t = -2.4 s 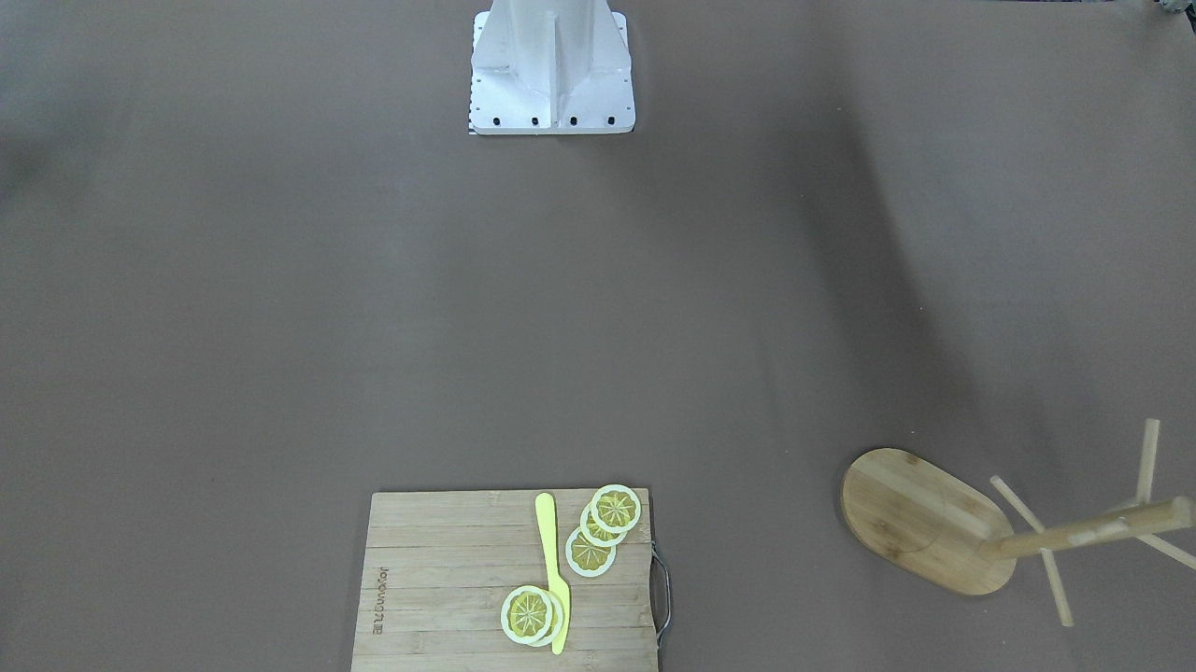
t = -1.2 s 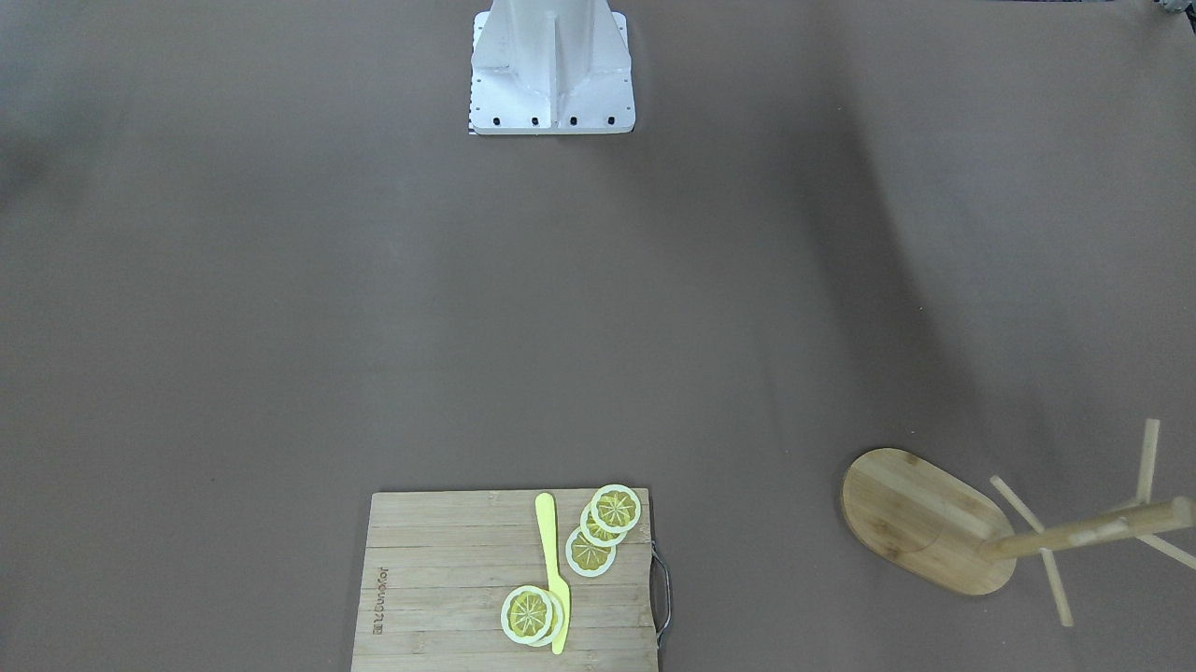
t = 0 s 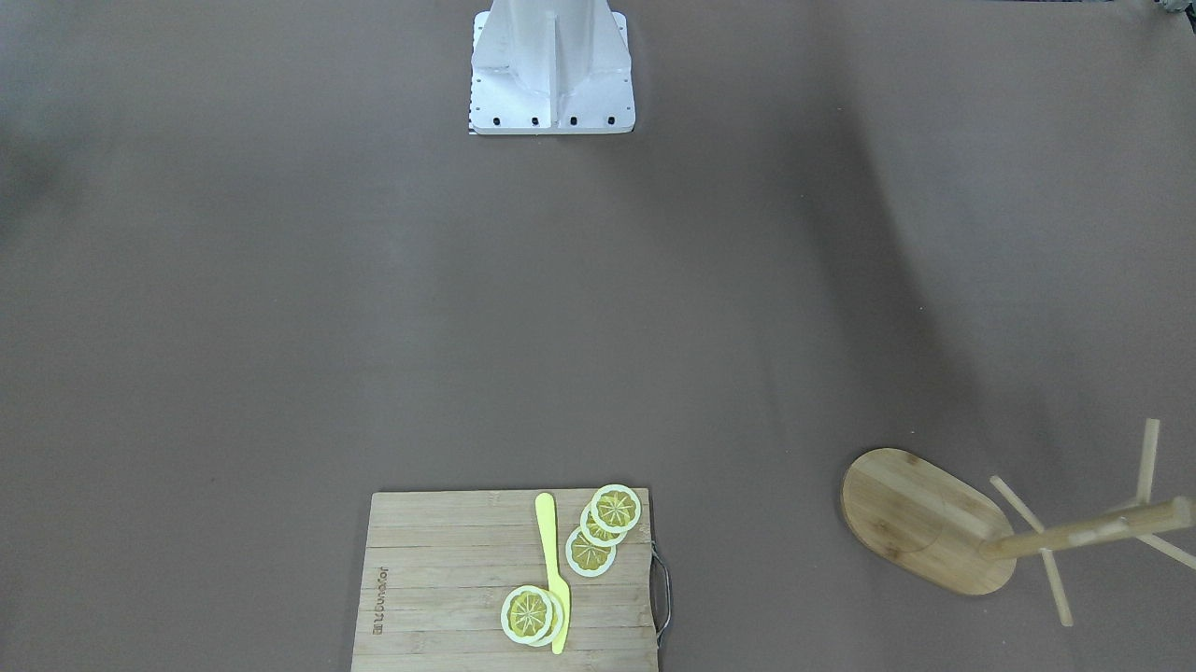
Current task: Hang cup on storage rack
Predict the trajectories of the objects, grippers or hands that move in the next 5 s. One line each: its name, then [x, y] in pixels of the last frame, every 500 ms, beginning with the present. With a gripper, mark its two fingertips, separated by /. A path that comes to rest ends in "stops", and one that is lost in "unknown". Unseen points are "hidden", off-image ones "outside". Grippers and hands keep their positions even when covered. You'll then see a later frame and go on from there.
blue mug with yellow interior: hidden hidden hidden hidden hidden [286, 318] [407, 287] [490, 281] [552, 287] stops
robot's right gripper: outside outside outside outside [71, 312]/[68, 311] [250, 288]/[247, 287] [379, 254]/[376, 252] [467, 248]/[465, 247] [528, 253]/[526, 251] [537, 254]/[535, 252] [543, 257]/[537, 251]

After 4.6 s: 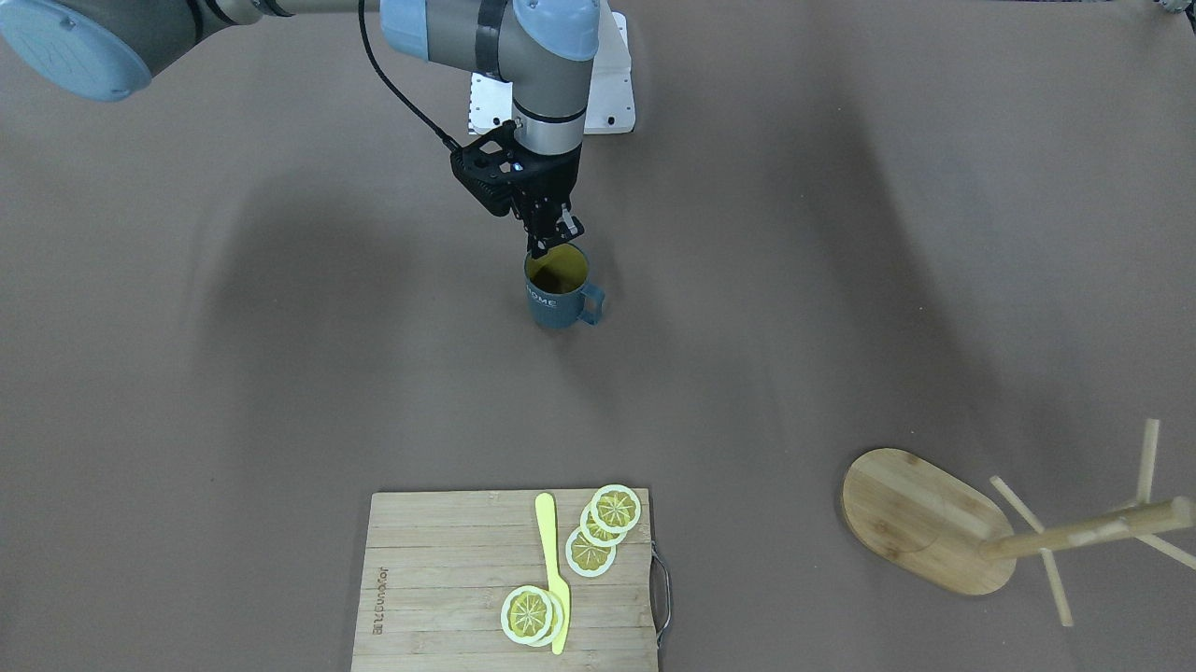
robot's left gripper: outside outside outside outside outside [1191, 236]/[1117, 193] [1066, 277]/[998, 232] [910, 305]/[848, 262] [763, 324]/[708, 283] [693, 337]/[641, 297] [660, 332]/[609, 291]
robot's right gripper: [538, 253]/[536, 251] [545, 261]/[534, 250] [546, 278]/[500, 241] [454, 309]/[394, 270] [322, 354]/[247, 326] [105, 360]/[12, 349] outside outside outside outside outside

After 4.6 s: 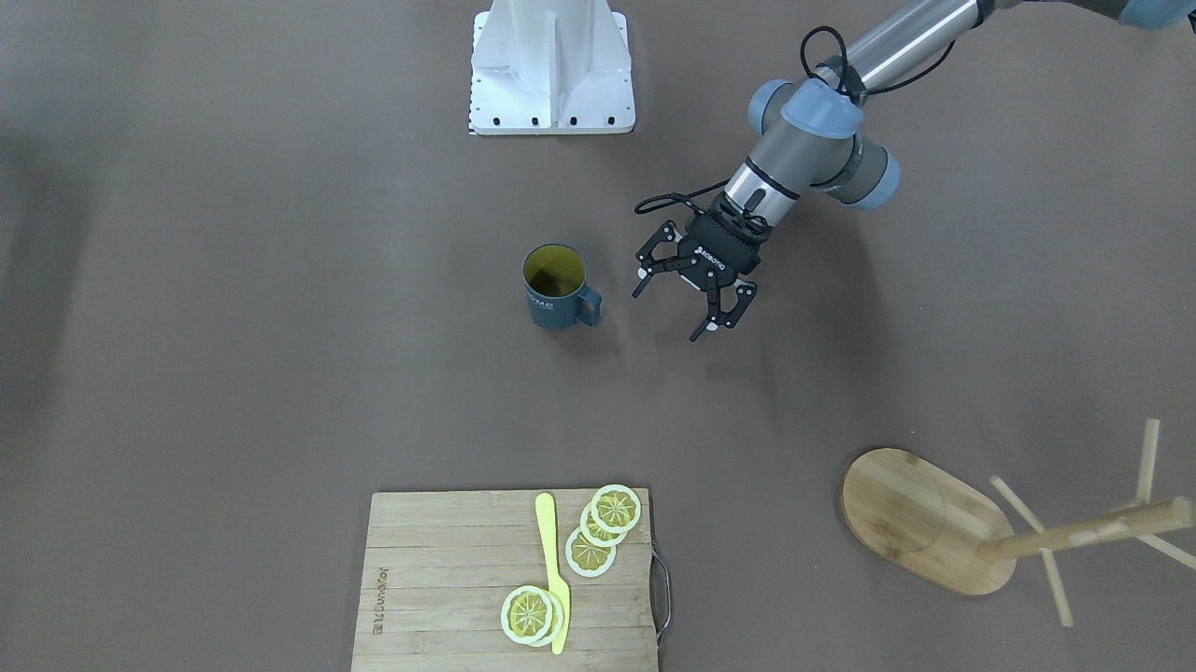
blue mug with yellow interior: [559, 287] [559, 287] [559, 287] [558, 287] [555, 287] [551, 287] [546, 285] [542, 283] [538, 276] stops
robot's left gripper: [688, 337]/[636, 297] [659, 331]/[608, 291] [648, 326]/[600, 288] [623, 323]/[593, 299] [609, 326]/[584, 306] [601, 325]/[577, 305] [590, 318]/[569, 298] [581, 310]/[567, 298] [574, 305]/[566, 297] [569, 298]/[567, 296] [565, 293]/[562, 291]

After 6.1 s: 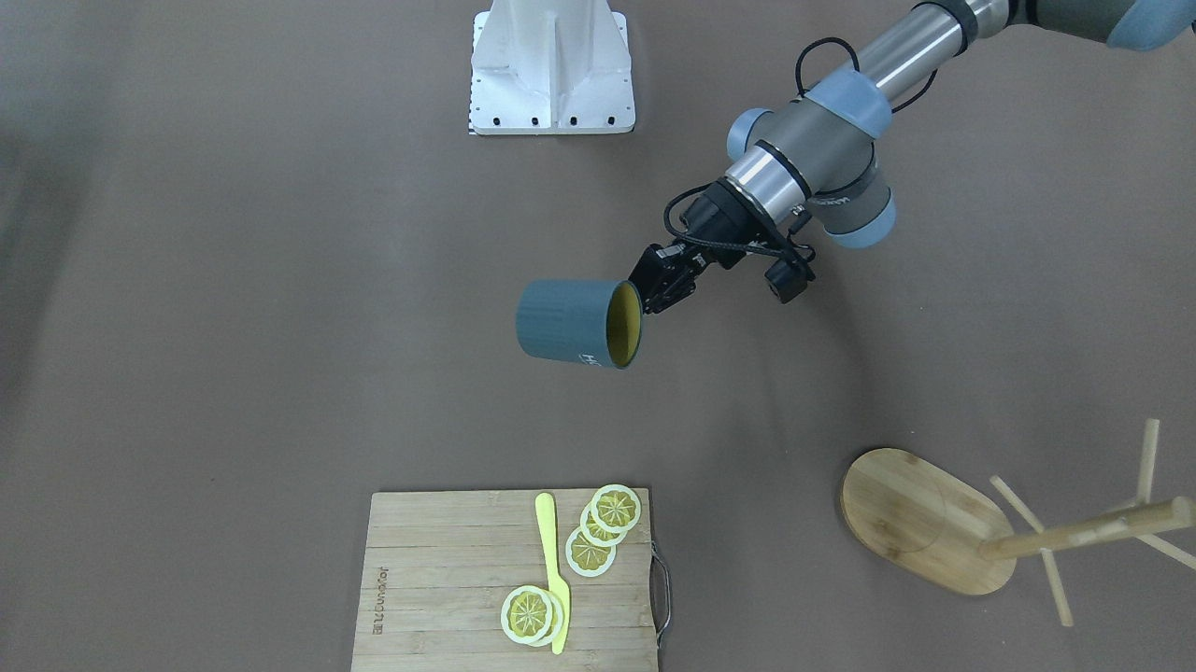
blue mug with yellow interior: [579, 323] [657, 375] [737, 427] [857, 485] [968, 537] [1011, 545] [1035, 544] [1054, 539] [1063, 540] [1065, 547] [1067, 555]
robot's left gripper: [609, 328]/[608, 327] [673, 371]/[673, 372] [725, 392]/[726, 393] [810, 429]/[812, 431] [917, 484]/[920, 487] [951, 489]/[955, 492] [970, 490]/[974, 493] [992, 485]/[996, 488] [1001, 483]/[1005, 486] [1005, 480]/[1008, 483] [998, 475]/[1015, 485]

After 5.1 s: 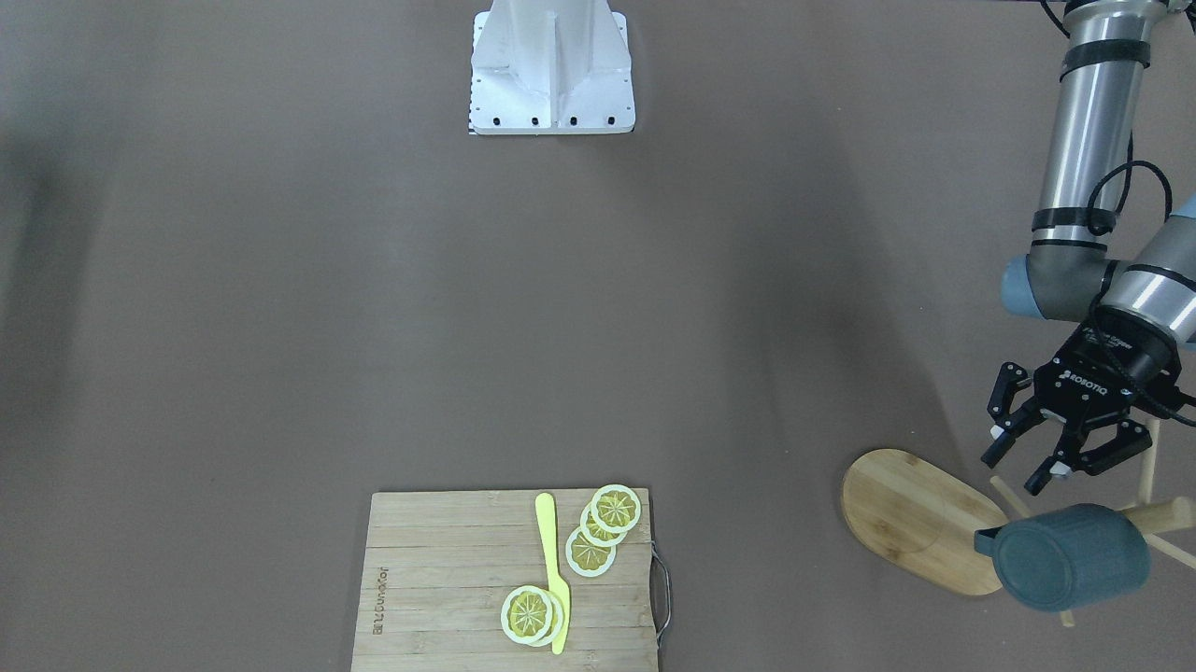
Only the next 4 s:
robot's left gripper: [990, 469]/[1024, 490] [975, 441]/[1056, 489] [976, 397]/[1061, 441] [974, 326]/[1061, 354] [972, 254]/[1026, 237] [1025, 251]/[1026, 197] [1095, 268]/[1050, 217] [1194, 289]/[1117, 255] outside

